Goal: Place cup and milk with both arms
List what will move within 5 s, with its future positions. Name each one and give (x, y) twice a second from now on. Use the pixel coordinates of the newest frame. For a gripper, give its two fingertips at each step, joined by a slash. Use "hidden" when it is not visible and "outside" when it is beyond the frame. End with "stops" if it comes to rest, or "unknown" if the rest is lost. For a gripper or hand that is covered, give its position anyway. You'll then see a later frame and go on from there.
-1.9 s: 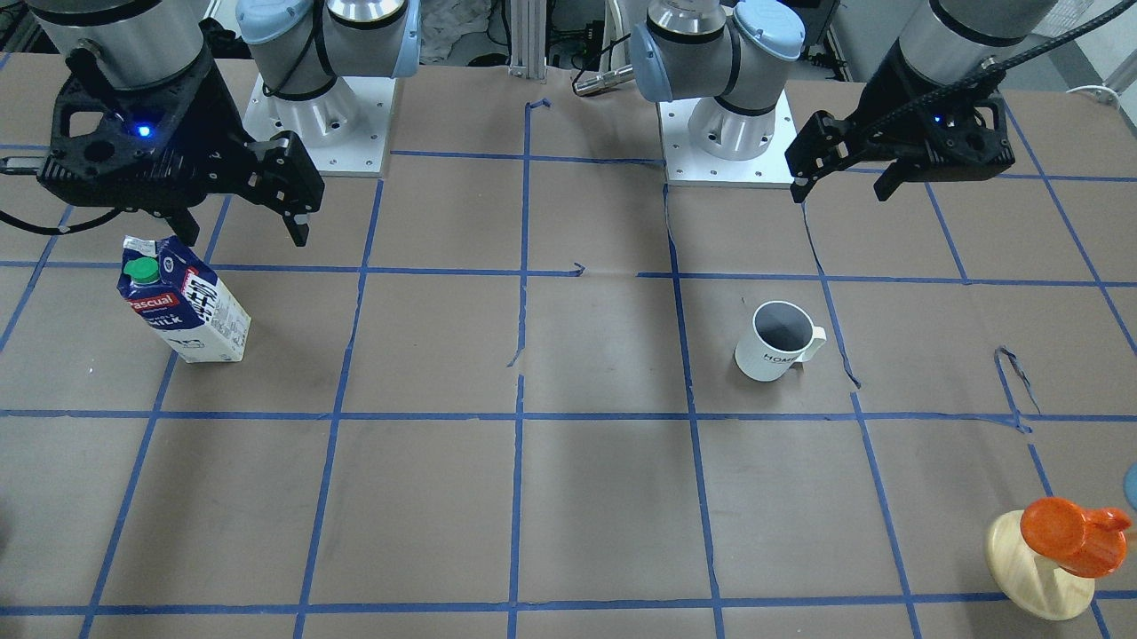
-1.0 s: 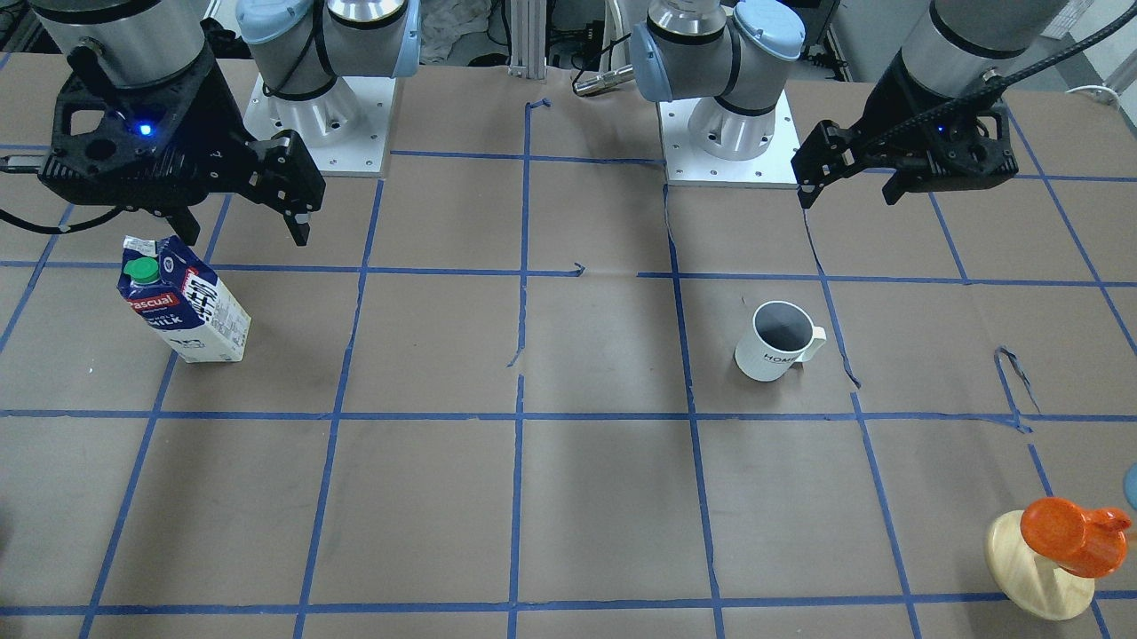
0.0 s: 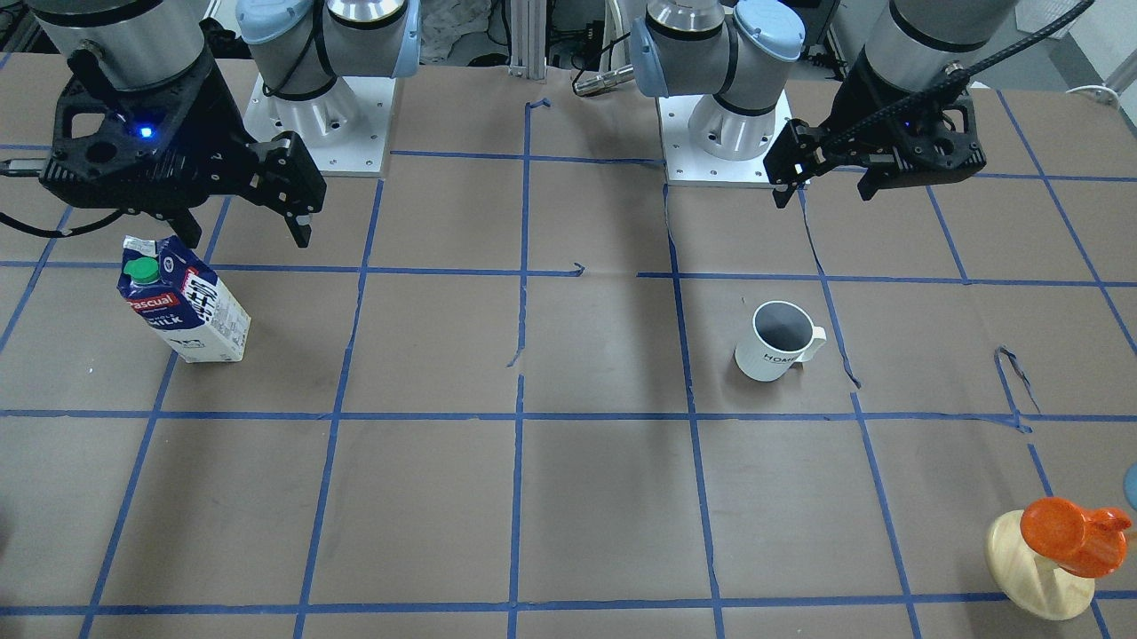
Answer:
white mug: (776, 341) (776, 341) (776, 341) (776, 341) (776, 341) (780, 344) (784, 348) (784, 353) (764, 363) (732, 369) (660, 359)
robot's left gripper: (857, 195)/(780, 203) (861, 197)/(783, 205) (909, 244)/(841, 262) (886, 297)/(833, 323) (844, 304)/(797, 330) (832, 309)/(787, 334) (818, 321)/(789, 337) (818, 336)/(816, 337) (832, 343)/(830, 345) (751, 349)/(749, 350) (651, 335)/(649, 336)
robot's right gripper: (302, 239)/(201, 241) (301, 237)/(200, 239) (304, 232)/(202, 238) (303, 231)/(201, 239) (302, 230)/(200, 238) (303, 229)/(201, 236) (304, 228)/(203, 236) (304, 228)/(202, 235) (304, 227)/(202, 235) (302, 229)/(200, 237) (189, 246)/(91, 251)

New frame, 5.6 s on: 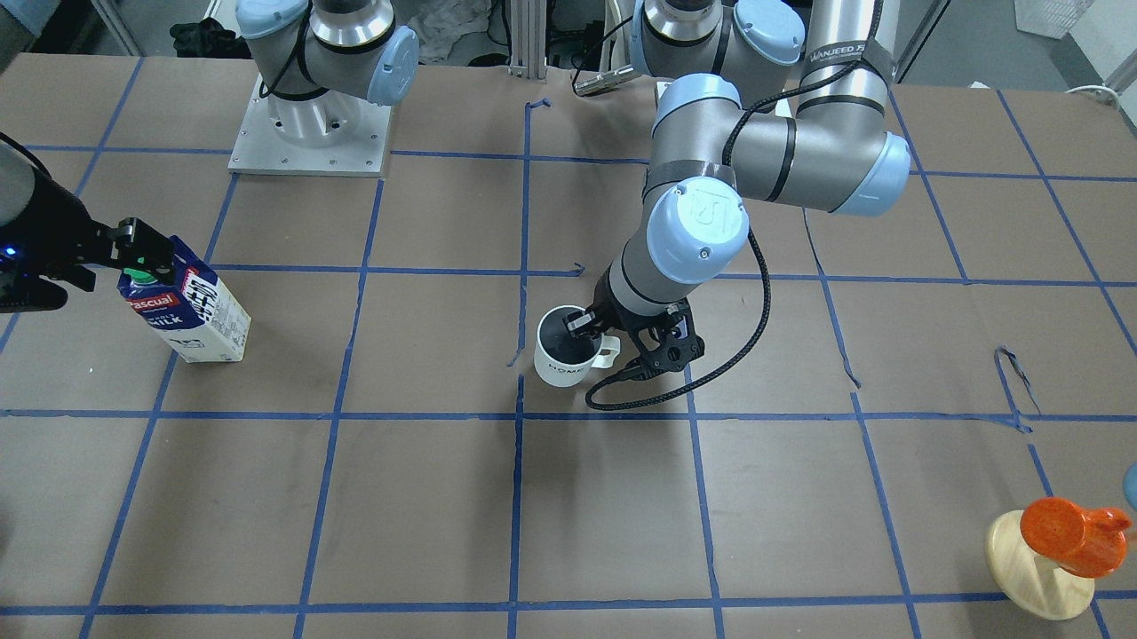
blue and white milk carton: (185, 302) (188, 300) (190, 298) (185, 301) (180, 303) (181, 306) (276, 316) (371, 326) (462, 336) (473, 339) (480, 341)
robot's left gripper: (595, 331)/(593, 332) (593, 332)/(588, 334) (637, 334)/(583, 354) (778, 335)/(706, 360) (850, 301)/(777, 329) (874, 287)/(793, 304) (869, 274)/(786, 285) stops
robot's right gripper: (171, 278)/(95, 285) (198, 280)/(132, 284) (191, 280)/(125, 283) (190, 276)/(116, 279) (196, 265)/(147, 267) (176, 271)/(147, 272) (251, 288)/(221, 292) (403, 284)/(374, 287) (472, 292)/(445, 293) (495, 300)/(466, 302) (450, 290)/(369, 289)

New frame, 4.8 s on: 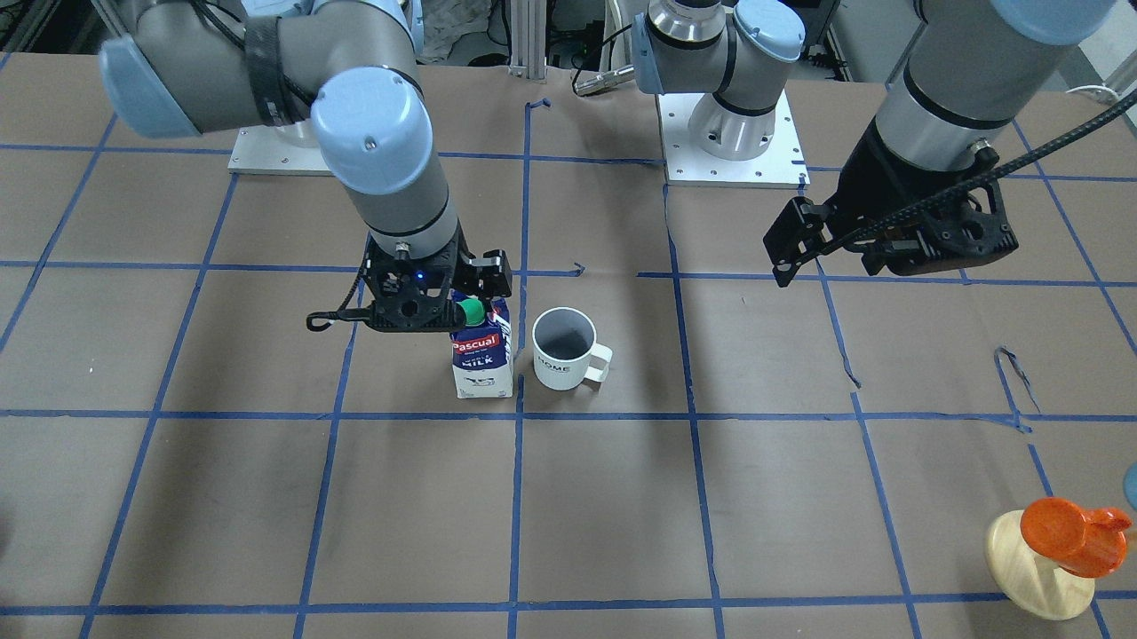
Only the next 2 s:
robot's right gripper: (486, 301)/(419, 302) (345, 257)/(253, 250) (253, 201)/(156, 192) (268, 205)/(171, 199) (331, 246)/(237, 246)

